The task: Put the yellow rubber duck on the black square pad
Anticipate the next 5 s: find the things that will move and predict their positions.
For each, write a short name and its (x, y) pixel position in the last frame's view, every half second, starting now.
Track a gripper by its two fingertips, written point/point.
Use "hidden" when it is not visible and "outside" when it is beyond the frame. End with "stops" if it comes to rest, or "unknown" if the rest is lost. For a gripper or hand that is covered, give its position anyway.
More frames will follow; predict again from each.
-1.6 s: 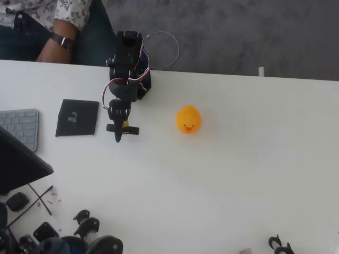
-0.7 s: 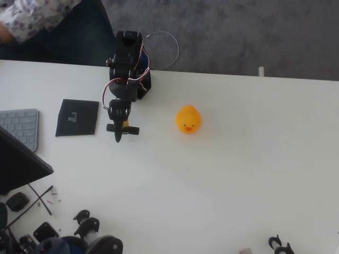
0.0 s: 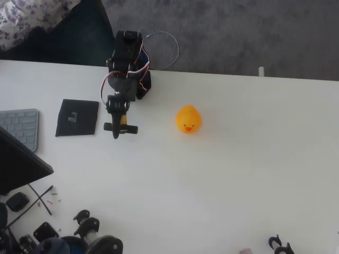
black robot gripper: (115, 139)/(116, 137) (118, 138)/(119, 136) (121, 138)/(121, 135) (143, 129)/(141, 128) (170, 118)/(165, 120) (179, 119)/(168, 122) (189, 121)/(172, 125) (196, 117)/(175, 124) (201, 110)/(177, 120) (200, 115)/(179, 123) (197, 120)/(181, 125)

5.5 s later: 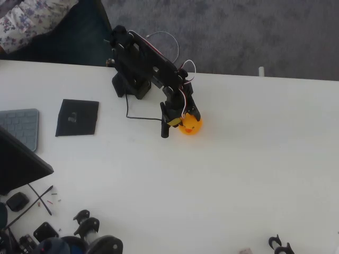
yellow rubber duck: (190, 121) (188, 134) (161, 155) (128, 159) (103, 148) (77, 138) (76, 124) (71, 114) (67, 120) (71, 120) (71, 120)
black robot gripper: (199, 121)/(183, 125) (195, 133)/(179, 136) (165, 156)/(150, 152) (128, 161)/(119, 152) (98, 150)/(96, 140) (69, 140)/(73, 127) (67, 128)/(73, 115) (61, 117)/(67, 106) (58, 123)/(64, 111) (63, 123)/(68, 111) (68, 129)/(68, 111)

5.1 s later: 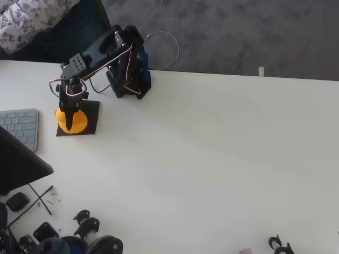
black robot gripper: (69, 130)/(68, 111) (70, 123)/(67, 105) (86, 127)/(85, 112) (102, 132)/(103, 119) (111, 141)/(113, 130) (111, 149)/(114, 140) (117, 149)/(119, 141) (122, 148)/(122, 142) (122, 145)/(122, 142) stops

